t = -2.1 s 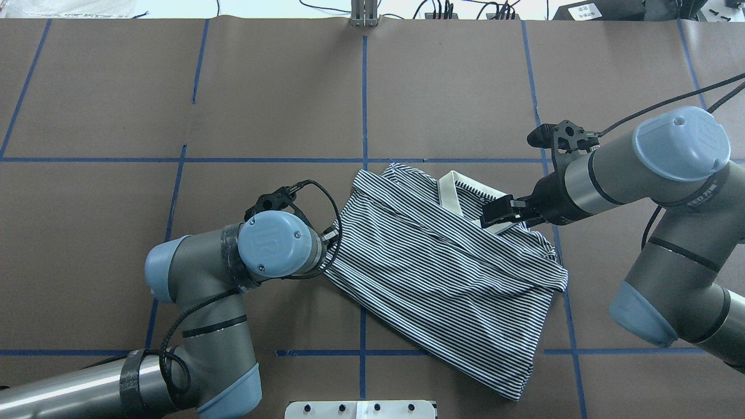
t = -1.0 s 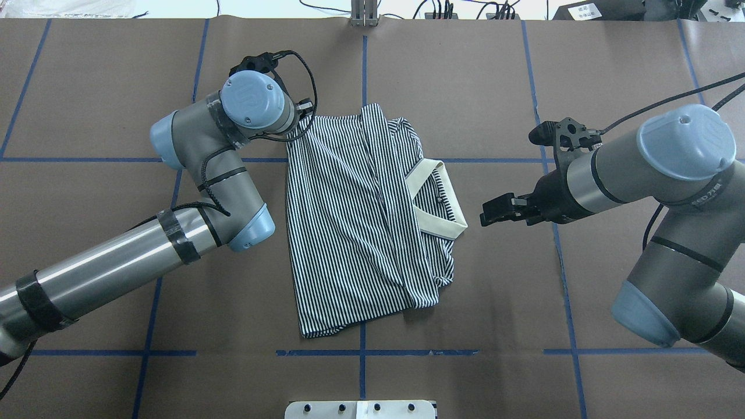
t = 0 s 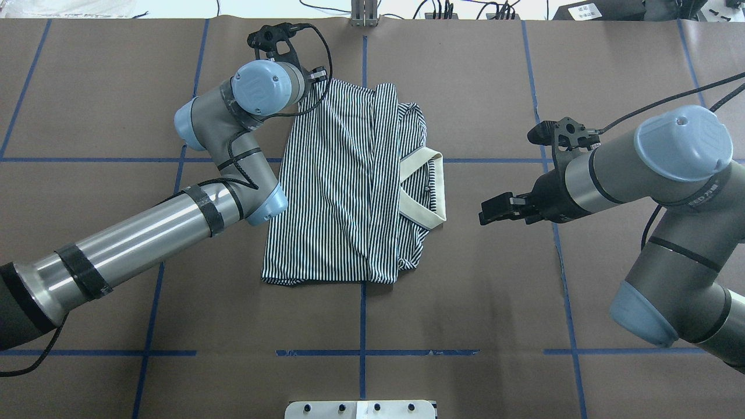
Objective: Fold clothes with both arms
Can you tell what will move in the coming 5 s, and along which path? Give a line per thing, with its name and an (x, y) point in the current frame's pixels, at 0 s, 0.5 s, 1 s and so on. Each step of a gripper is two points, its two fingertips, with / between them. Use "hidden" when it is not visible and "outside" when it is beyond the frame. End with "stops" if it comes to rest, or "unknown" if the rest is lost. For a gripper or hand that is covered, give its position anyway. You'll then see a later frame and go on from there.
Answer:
robot's left gripper: (306, 80)/(307, 80) (300, 79)/(301, 78) (287, 72)/(306, 67) (268, 69)/(306, 60) (231, 93)/(272, 86) (206, 114)/(249, 107) (198, 120)/(241, 113) stops
robot's right gripper: (482, 219)/(523, 219) (482, 218)/(523, 217) (481, 217)/(523, 216) (466, 209)/(509, 207) (423, 204)/(466, 197) (362, 228)/(406, 214) (346, 262)/(382, 233) (352, 278)/(381, 248) (352, 274)/(376, 249) (361, 275)/(384, 251) (367, 273)/(384, 254)

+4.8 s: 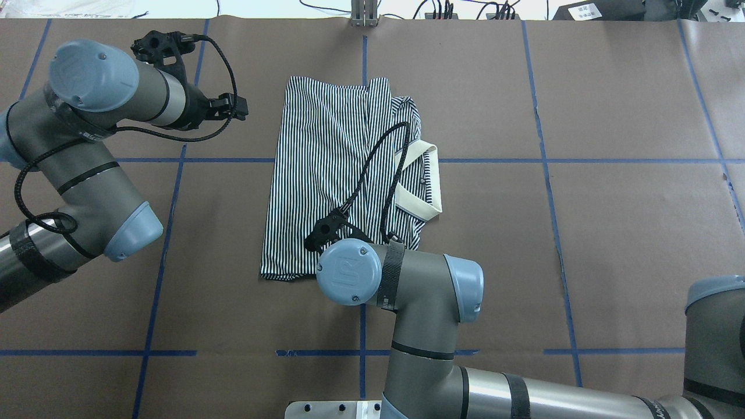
striped shirt with white collar: (346, 182) (346, 182) (346, 182) (352, 184) (359, 187) (366, 190) stops
robot's right gripper: (365, 274)/(385, 253) (371, 271)/(385, 257) (380, 264)/(383, 260) (385, 247)/(386, 246) (433, 235)/(434, 235) (456, 280)/(460, 280) (426, 249)/(465, 248) (397, 170)/(440, 167) (387, 151)/(427, 142) (394, 160)/(432, 148) (398, 165)/(435, 152)

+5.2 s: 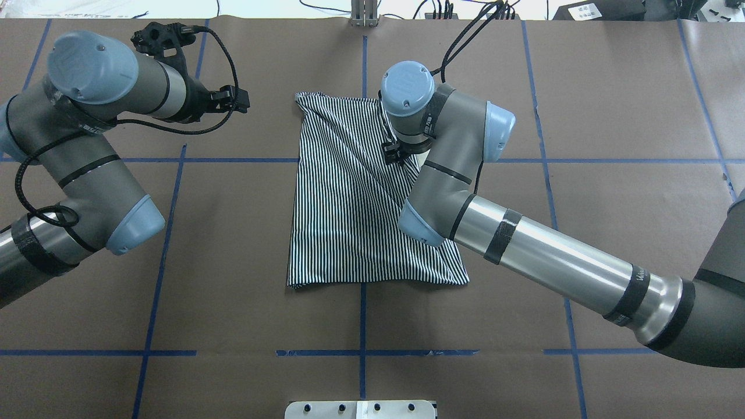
striped shirt with white collar: (371, 193) (395, 184) (411, 178) stops
robot's left gripper: (201, 116)/(244, 108) (205, 114)/(248, 106) (207, 113)/(250, 104) (207, 112)/(250, 104) (208, 109)/(251, 101) (208, 108)/(252, 100) (209, 108)/(253, 100) (213, 108)/(257, 100) (248, 102)/(289, 95) (279, 148)/(319, 139) (302, 220)/(340, 203)
robot's right gripper: (403, 161)/(440, 148) (449, 144)/(485, 129) (473, 113)/(510, 96) (435, 105)/(473, 89) (418, 114)/(453, 97) (427, 117)/(461, 99) (459, 98)/(493, 79) (486, 73)/(522, 54) (471, 60)/(509, 49) (469, 63)/(509, 60) (476, 68)/(515, 68)

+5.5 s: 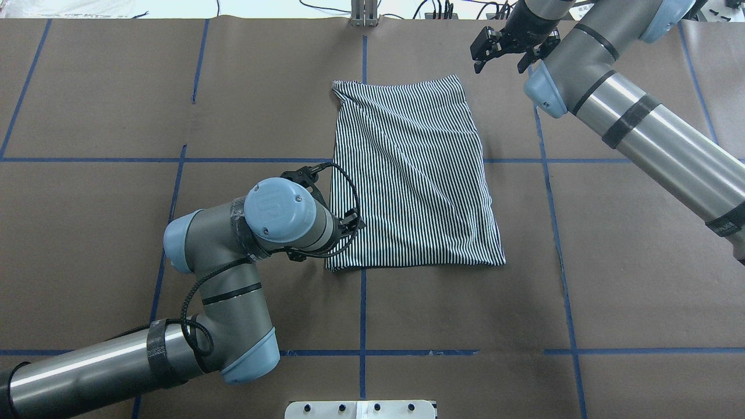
striped shirt with white collar: (411, 178) (411, 178) (411, 178) (409, 179) (405, 181) (399, 187) (396, 191) stops
robot's left gripper: (320, 249)/(353, 232) (322, 263)/(353, 247) (327, 262)/(351, 249) (338, 255)/(340, 254) (316, 258)/(317, 258) stops
robot's right gripper: (477, 70)/(517, 70) (479, 72)/(519, 72) (480, 73)/(520, 72) (482, 75)/(521, 75) (465, 105)/(505, 112) (437, 181)/(475, 201) (425, 240)/(461, 267) (410, 259)/(446, 285) (412, 251)/(447, 277) (416, 254)/(442, 273) (418, 258)/(420, 260)

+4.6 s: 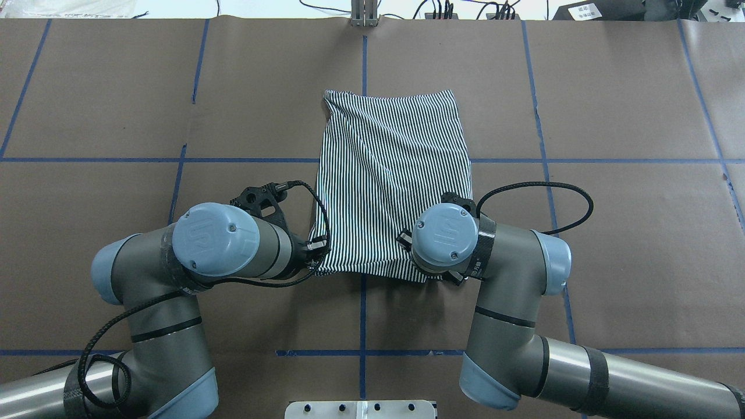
striped shirt with white collar: (395, 189) (391, 192) (386, 196) (377, 220) (377, 192) (376, 181) (374, 174) stops
robot's left gripper: (311, 261)/(312, 261) (312, 261)/(314, 261) (314, 276)/(315, 275) (310, 308)/(311, 308) (305, 239)/(306, 238) (311, 183)/(312, 183) (308, 131)/(315, 125) (260, 80)/(287, 55) (217, 66)/(248, 38) (179, 59)/(211, 32) (176, 59)/(208, 32)
robot's right gripper: (418, 256)/(437, 270) (415, 256)/(417, 257) (415, 260)/(417, 262) (405, 280)/(407, 282) (403, 208)/(405, 209) (394, 146)/(397, 147) (390, 121)/(398, 125) (395, 79)/(432, 90) (385, 82)/(427, 89) (377, 137)/(419, 133) (386, 150)/(425, 141)

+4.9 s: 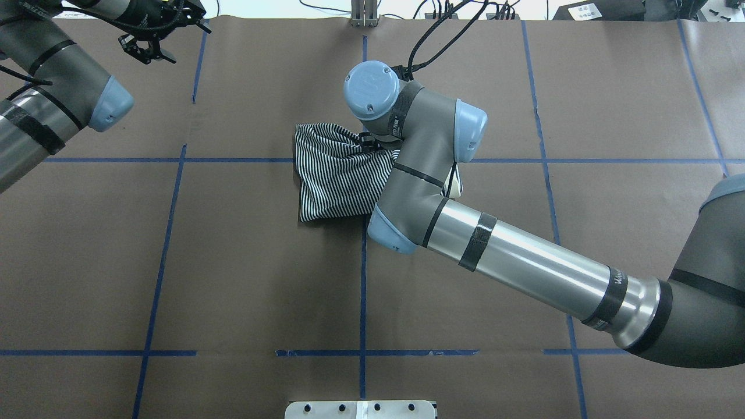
robot's left gripper: (176, 59)/(208, 32) (174, 61)/(206, 34) (175, 60)/(208, 33) (176, 61)/(208, 33) (149, 62)/(183, 40) (30, 30)/(72, 23) outside outside outside outside outside
robot's right gripper: (384, 150)/(424, 142) (390, 140)/(428, 131) (423, 113)/(459, 100) (447, 81)/(484, 64) (460, 62)/(500, 45) (551, 58)/(596, 42) (707, 93)/outside outside outside outside outside

